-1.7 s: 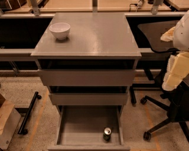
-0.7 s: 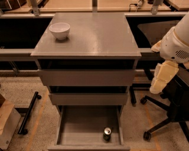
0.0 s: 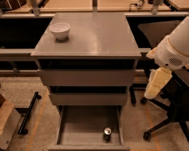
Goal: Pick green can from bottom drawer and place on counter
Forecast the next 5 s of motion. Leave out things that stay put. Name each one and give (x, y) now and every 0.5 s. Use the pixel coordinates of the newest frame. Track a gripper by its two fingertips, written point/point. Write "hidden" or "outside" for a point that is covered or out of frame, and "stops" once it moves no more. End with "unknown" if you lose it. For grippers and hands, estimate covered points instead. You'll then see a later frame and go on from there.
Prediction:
robot gripper: (149, 98)/(146, 95) (140, 104)/(138, 101) (132, 110)/(130, 107) (125, 115)/(123, 112) (121, 118)/(120, 116) (120, 119)/(119, 117) (115, 124)/(114, 122) (111, 128)/(110, 126) (108, 130)/(108, 128) (106, 132)/(106, 130) (104, 134)/(103, 131)

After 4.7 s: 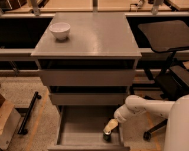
green can: (107, 134) (107, 134) (107, 134) (107, 134) (107, 134) (107, 134) (107, 134) (106, 134) (105, 131) (103, 129) (101, 126)
robot gripper: (105, 132)/(105, 130) (103, 134)/(103, 132) (100, 137)/(101, 134) (99, 139)/(99, 136) (100, 140)/(100, 137) (101, 140)/(101, 137) (103, 139)/(104, 134) (103, 137)/(104, 132) (103, 134)/(104, 128) (102, 131)/(102, 126) (100, 128)/(100, 123)

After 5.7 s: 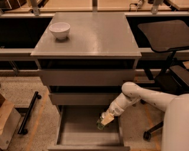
green can: (103, 121) (106, 115) (111, 103) (114, 88) (115, 85) (116, 86) (121, 88) (135, 76) (149, 53) (147, 49) (141, 40)
robot gripper: (102, 124)/(102, 118) (105, 119)/(105, 113) (109, 107)/(109, 101) (113, 91)/(113, 85) (113, 88)/(113, 82) (115, 90)/(114, 84) (120, 93)/(119, 86) (133, 82)/(131, 74) (146, 60)/(144, 50) (144, 57)/(142, 47) (139, 48)/(136, 38)

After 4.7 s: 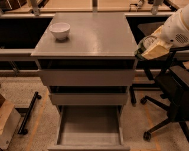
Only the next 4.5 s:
green can: (146, 48) (138, 36) (130, 24) (123, 21) (119, 24) (118, 29) (116, 34) (115, 41) (116, 50) (100, 105)
robot gripper: (144, 56)/(141, 46) (136, 44)/(134, 34) (128, 32)/(127, 22) (121, 27)/(120, 19) (117, 29)/(116, 22) (116, 34)/(116, 27) (114, 38)/(114, 32) (113, 42)/(113, 36) (113, 46)/(113, 40) (112, 46)/(113, 40)

